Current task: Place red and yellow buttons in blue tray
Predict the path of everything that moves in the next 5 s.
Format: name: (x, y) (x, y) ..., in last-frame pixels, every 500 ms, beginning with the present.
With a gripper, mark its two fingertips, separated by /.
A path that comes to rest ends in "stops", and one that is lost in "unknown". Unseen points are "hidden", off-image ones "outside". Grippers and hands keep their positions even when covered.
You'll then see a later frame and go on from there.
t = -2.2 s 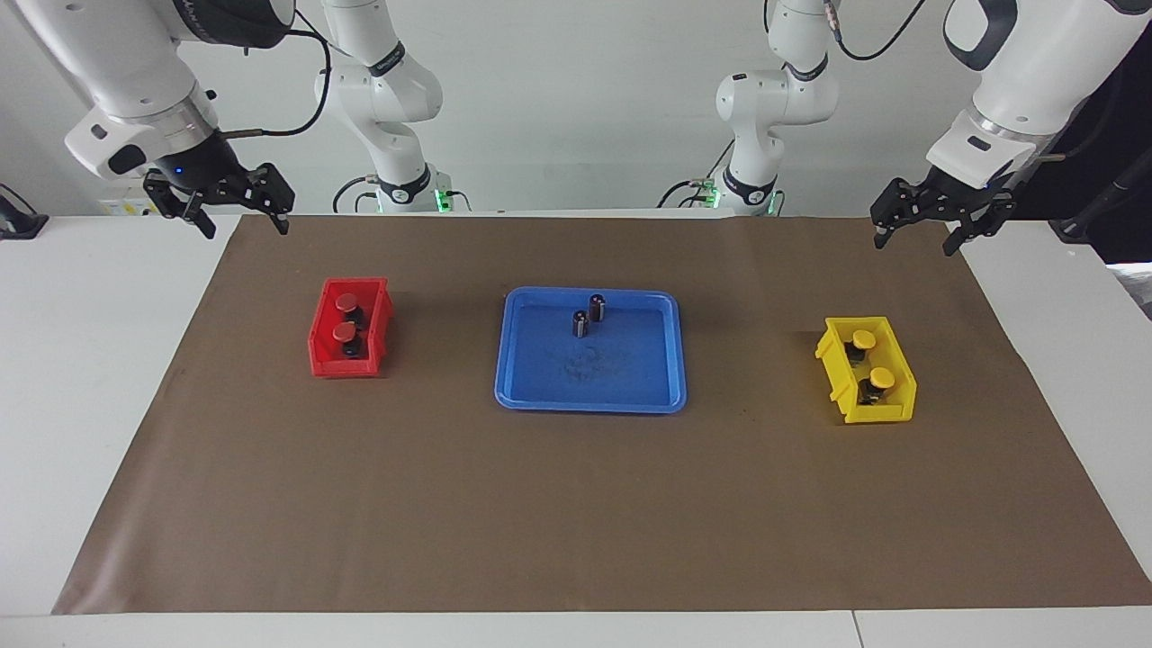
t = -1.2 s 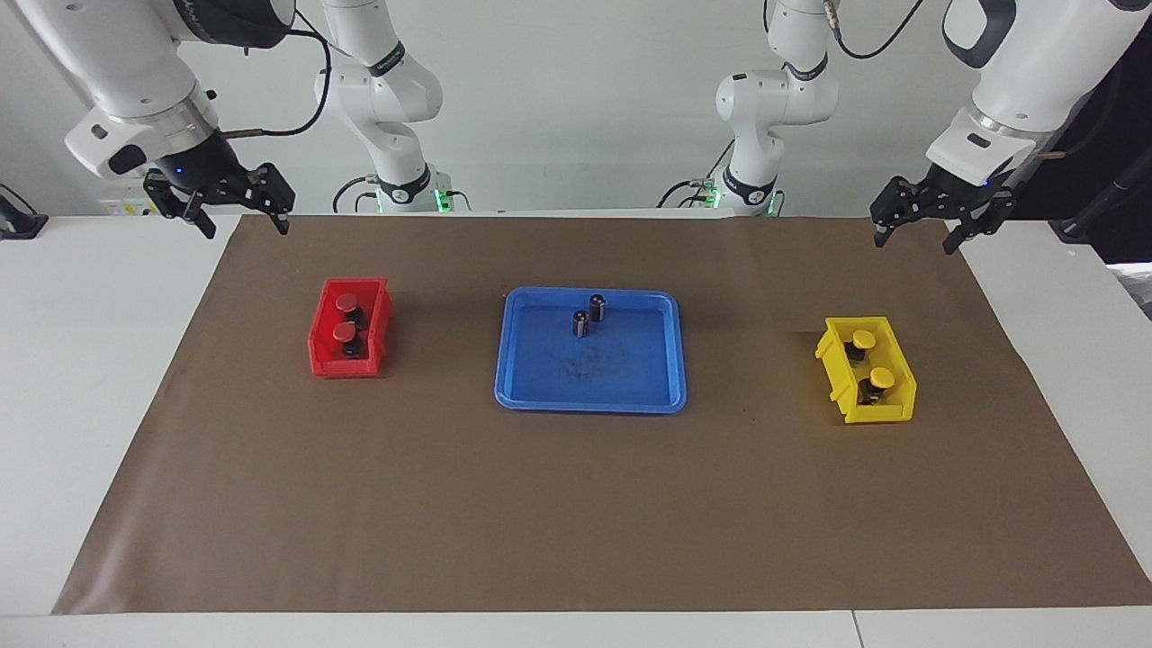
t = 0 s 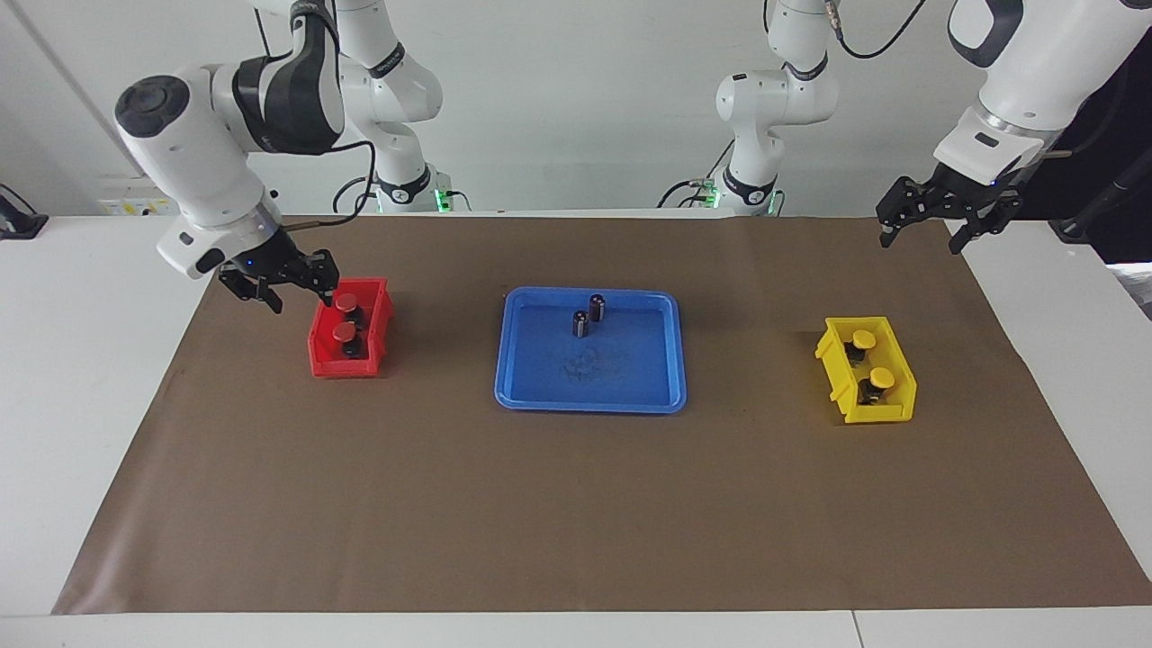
red push button: (349, 340) (349, 340) (349, 340) (349, 340) (349, 340) (349, 340) (349, 339) (338, 329) (367, 318) (495, 331) (567, 346)
robot's left gripper: (890, 242)/(954, 248) (890, 242)/(955, 248) (891, 243)/(955, 248) (883, 245)/(946, 250) (881, 243)/(943, 248) (893, 277)/(953, 279) (887, 340)/(933, 338) (873, 374)/(913, 370) (871, 382)/(908, 378) (865, 382)/(899, 379) (863, 382)/(894, 379)
robot's right gripper: (279, 308)/(327, 303) (319, 335)/(358, 330) (329, 341)/(365, 337) (326, 340)/(361, 336) (325, 338)/(358, 334) (328, 340)/(360, 336) (333, 339)/(356, 336) (323, 326)/(346, 323) (315, 312)/(341, 308) (485, 324)/(511, 323) (556, 346)/(579, 345)

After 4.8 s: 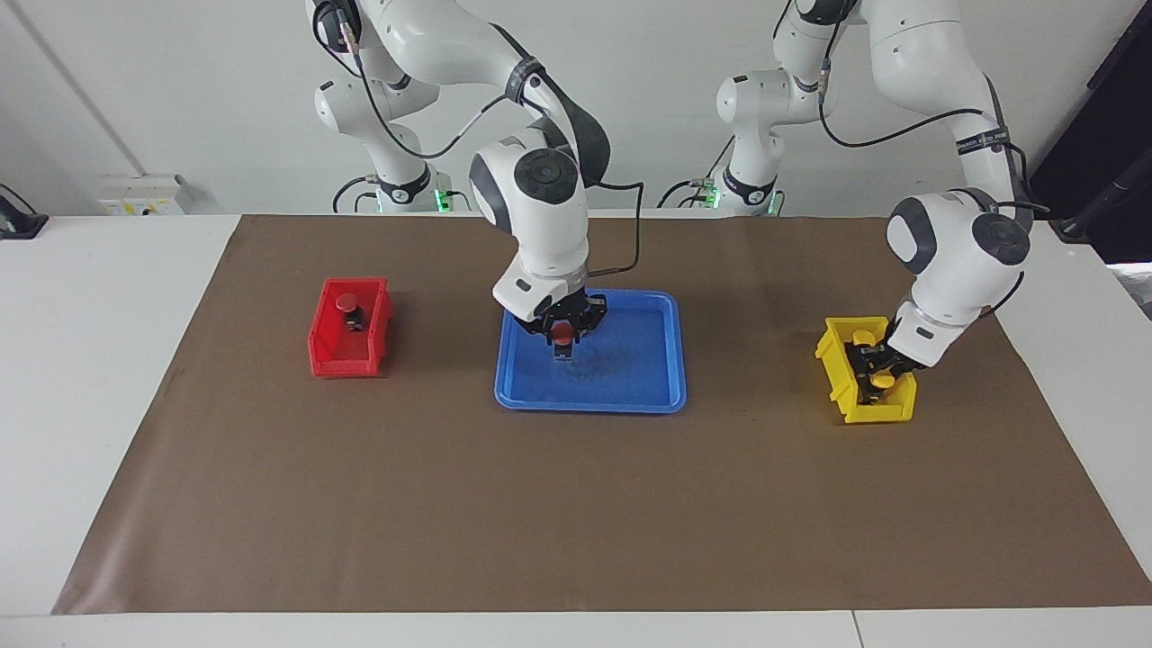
yellow push button: (875, 385) (879, 385) (882, 385) (832, 360) (679, 343) (639, 359) (618, 362) stops
robot's left gripper: (861, 382)/(893, 379) (872, 382)/(899, 378) (875, 380)/(897, 378) (870, 344)/(897, 342) (667, 335)/(691, 332) (633, 354)/(655, 351) (608, 358)/(629, 355) (605, 355)/(648, 347) (708, 340)/(763, 330) (845, 304)/(905, 298) (881, 280)/(942, 283)
robot's right gripper: (548, 341)/(572, 339) (562, 354)/(585, 352) (563, 355)/(585, 353) (536, 352)/(574, 349) (360, 317)/(402, 312) (329, 309)/(361, 304) stops

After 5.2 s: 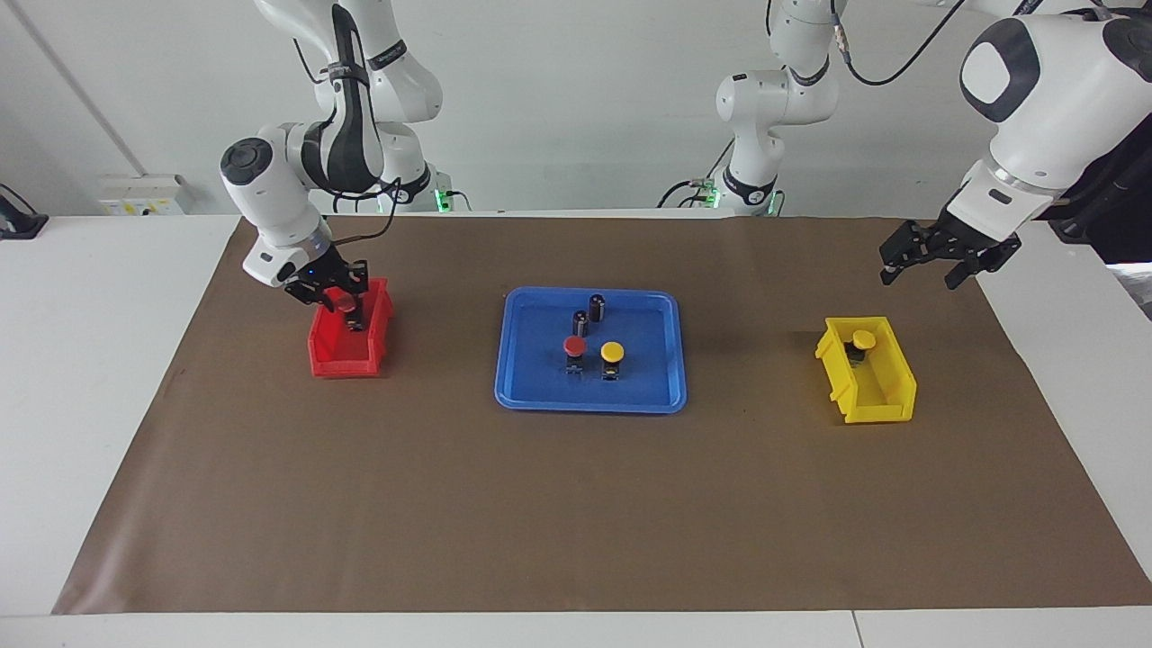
red push button: (351, 311) (348, 311) (332, 306) (433, 332) (523, 355) (529, 358) stops
yellow push button: (859, 346) (859, 346) (859, 346) (859, 346) (859, 346) (870, 340) (902, 326) (834, 330) (730, 341) (653, 352) (649, 357)
robot's left gripper: (891, 280)/(951, 283) (899, 320)/(952, 320) (876, 332)/(924, 331) (858, 341)/(892, 339) (852, 342)/(884, 341) (855, 344)/(877, 342) (907, 322)/(929, 321) (766, 310)/(790, 307) (654, 331)/(676, 330) (640, 344)/(661, 343) (640, 354)/(661, 352)
robot's right gripper: (333, 310)/(359, 304) (334, 310)/(355, 305) (315, 302)/(339, 296) (420, 323)/(446, 319) (514, 353)/(538, 351) (524, 355)/(547, 353) (521, 356)/(547, 353) (480, 348)/(526, 346) (335, 279)/(398, 285) (210, 248)/(278, 253) (196, 241)/(261, 247)

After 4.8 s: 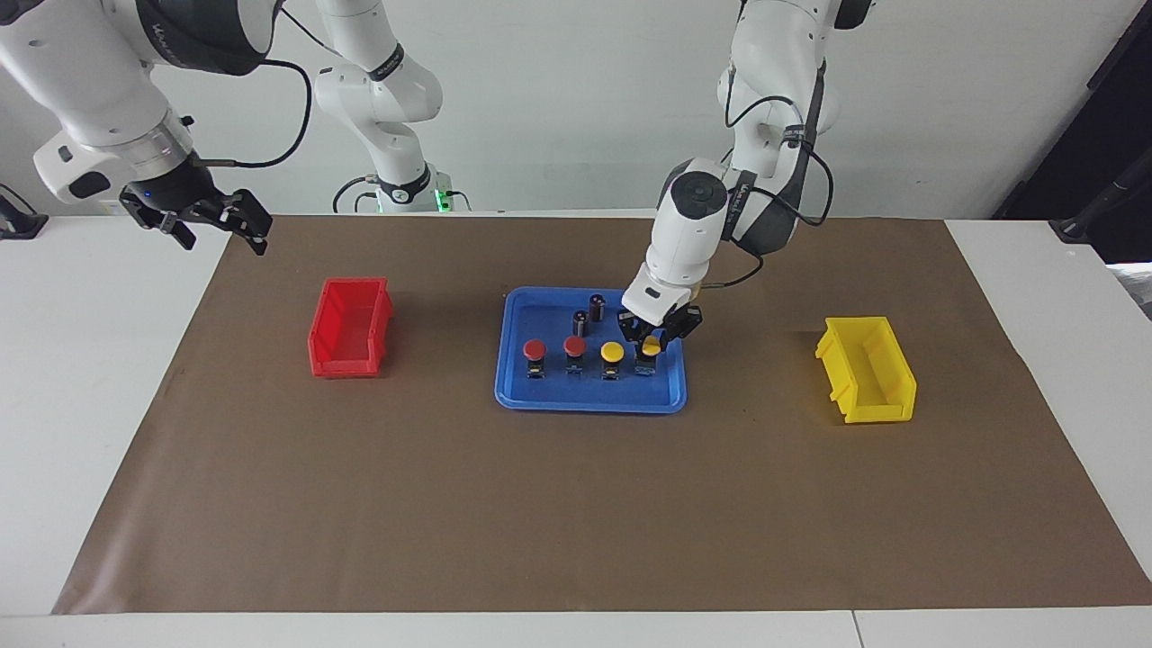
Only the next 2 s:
robot's left gripper: (639, 350)/(660, 348) (639, 355)/(667, 353) (651, 335)/(701, 331) (772, 298)/(829, 299) (847, 242)/(907, 244)
robot's right gripper: (191, 244)/(258, 250) (196, 240)/(260, 246) (202, 241)/(266, 247) (210, 242)/(275, 246) (219, 243)/(284, 247)

